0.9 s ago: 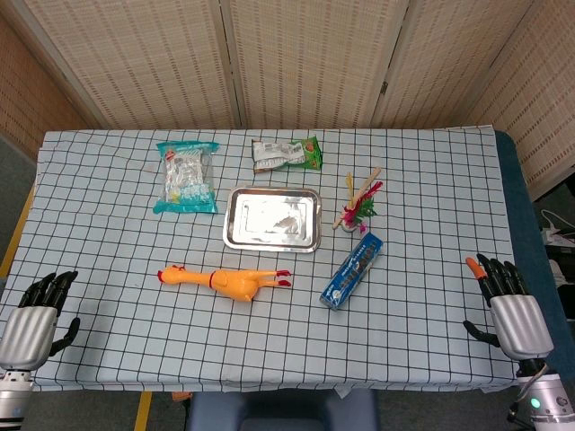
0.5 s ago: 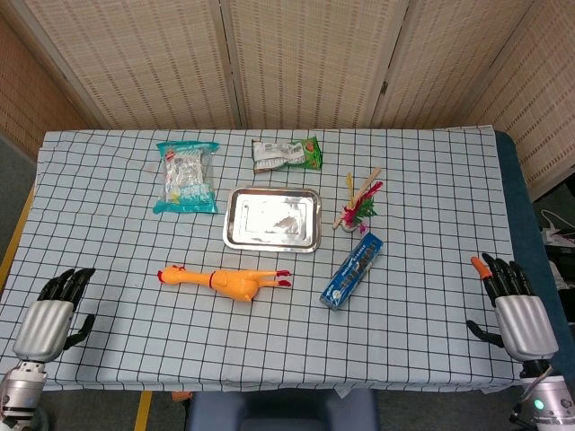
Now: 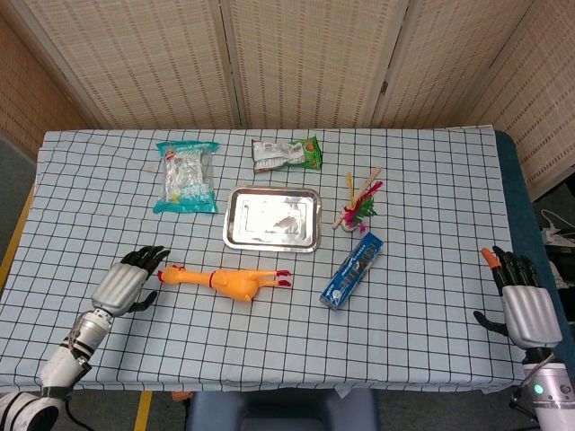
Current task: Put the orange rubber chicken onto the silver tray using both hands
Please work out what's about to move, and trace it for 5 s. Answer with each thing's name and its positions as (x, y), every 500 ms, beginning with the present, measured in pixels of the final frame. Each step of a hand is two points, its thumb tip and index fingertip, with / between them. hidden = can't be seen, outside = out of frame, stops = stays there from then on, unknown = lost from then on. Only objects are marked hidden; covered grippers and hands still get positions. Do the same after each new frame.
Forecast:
orange rubber chicken: (228, 282) (228, 282) (228, 281) (228, 276) (232, 273) (238, 273) (240, 272) (243, 273) (245, 277) (243, 277) (242, 274)
left robot hand: (155, 293)/(168, 251) (193, 300)/(213, 262) (205, 293)/(218, 265) (212, 285)/(221, 262) (216, 281)/(225, 259) (220, 281)/(230, 259) stops
right robot hand: (475, 312)/(483, 250) (480, 309)/(491, 246) (484, 308)/(497, 245) (476, 307)/(487, 243) (428, 298)/(423, 233) (340, 291)/(317, 228) (293, 290)/(269, 232) (278, 291)/(260, 251) (271, 295)/(257, 264) (271, 294)/(256, 263) (274, 294)/(254, 249)

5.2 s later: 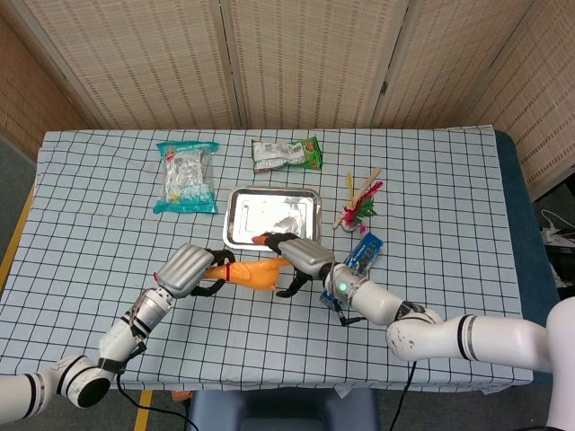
orange rubber chicken: (241, 273) (243, 271) (242, 270) (239, 269) (234, 251) (249, 228) (268, 218) (277, 219) stops
left robot hand: (224, 280)/(234, 259) (225, 277)/(235, 257) (224, 277)/(234, 257) (221, 276)/(232, 255) (216, 260)/(224, 239) (231, 237)/(238, 217) (251, 228)/(257, 208) (260, 228)/(268, 199) (232, 240)/(242, 196) (142, 283)/(143, 235) (69, 320)/(60, 270)
right robot hand: (277, 294)/(253, 240) (272, 287)/(257, 258) (271, 283)/(261, 258) (277, 281)/(262, 255) (311, 263)/(298, 198) (357, 235)/(353, 164) (382, 223)/(382, 154) (391, 221)/(391, 153) (411, 240)/(410, 170) (454, 290)/(454, 223) (480, 327)/(488, 264)

